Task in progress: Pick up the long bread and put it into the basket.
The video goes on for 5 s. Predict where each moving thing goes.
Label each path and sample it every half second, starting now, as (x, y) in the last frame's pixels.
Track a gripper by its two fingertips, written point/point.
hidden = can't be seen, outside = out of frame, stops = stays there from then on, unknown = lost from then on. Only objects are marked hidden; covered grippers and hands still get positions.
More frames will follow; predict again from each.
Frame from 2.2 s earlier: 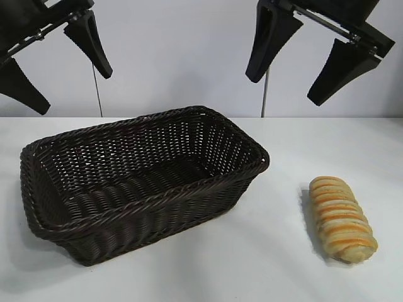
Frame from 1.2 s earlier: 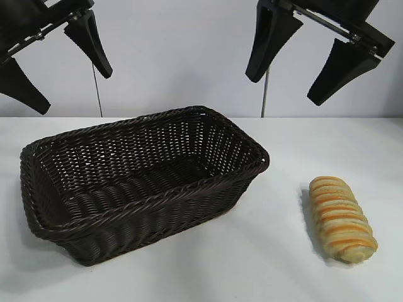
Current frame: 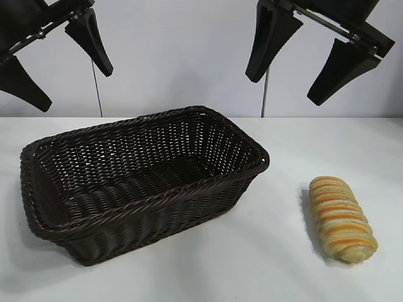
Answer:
dark wicker basket: (142, 183) (142, 183) (142, 183) (142, 183) (142, 183) (142, 183) (142, 183) (142, 183) (142, 176) (143, 146) (142, 126)
left gripper: (47, 111)/(109, 75) outside outside (0, 142)/(31, 125) (0, 153)/(40, 134) (1, 189)/(59, 164) (4, 217)/(76, 187) (8, 214)/(78, 184) (14, 208)/(78, 180) (32, 158)/(65, 144) (45, 123)/(56, 120)

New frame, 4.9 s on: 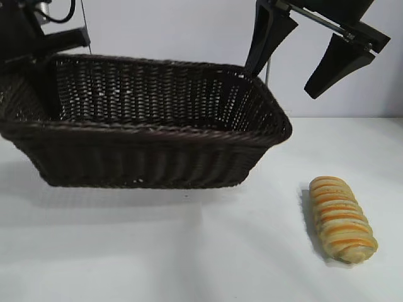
dark wicker basket: (144, 123) (137, 135) (130, 148) (124, 160) (123, 160) (122, 160) (122, 166) stops
left gripper: (45, 120)/(56, 117) (46, 133)/(56, 130) (46, 146)/(56, 143) (47, 159)/(56, 156) (46, 159)/(56, 156) (46, 158)/(55, 155) (48, 166)/(58, 164) (16, 162)/(67, 155) (7, 117)/(58, 109) (0, 59)/(48, 51) outside

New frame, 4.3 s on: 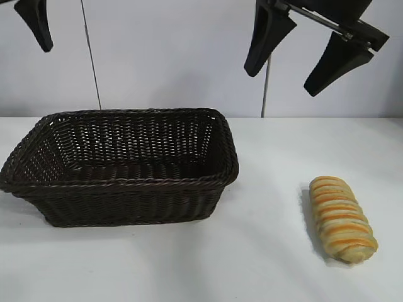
right gripper: (250, 74)/(310, 94) (249, 73)/(309, 93) (249, 72)/(308, 91) (248, 71)/(307, 91) (248, 71)/(307, 91) (248, 71)/(307, 91) outside outside outside outside (306, 215)/(367, 207)

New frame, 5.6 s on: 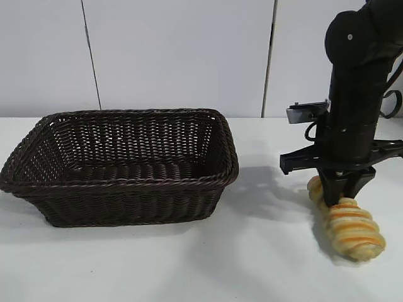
long striped bread: (346, 219) (376, 161) (383, 51) (288, 39) (196, 35) (149, 91) (144, 141) (147, 147) stops
right gripper: (331, 207)/(347, 203) (359, 150)/(377, 145) (369, 40)/(392, 34) (272, 27)/(292, 21) (179, 10)/(198, 6) (136, 71)/(153, 67) (131, 126)/(149, 122) (117, 140)/(161, 130) (139, 105)/(201, 95) (188, 47)/(252, 41) (217, 13)/(283, 8)

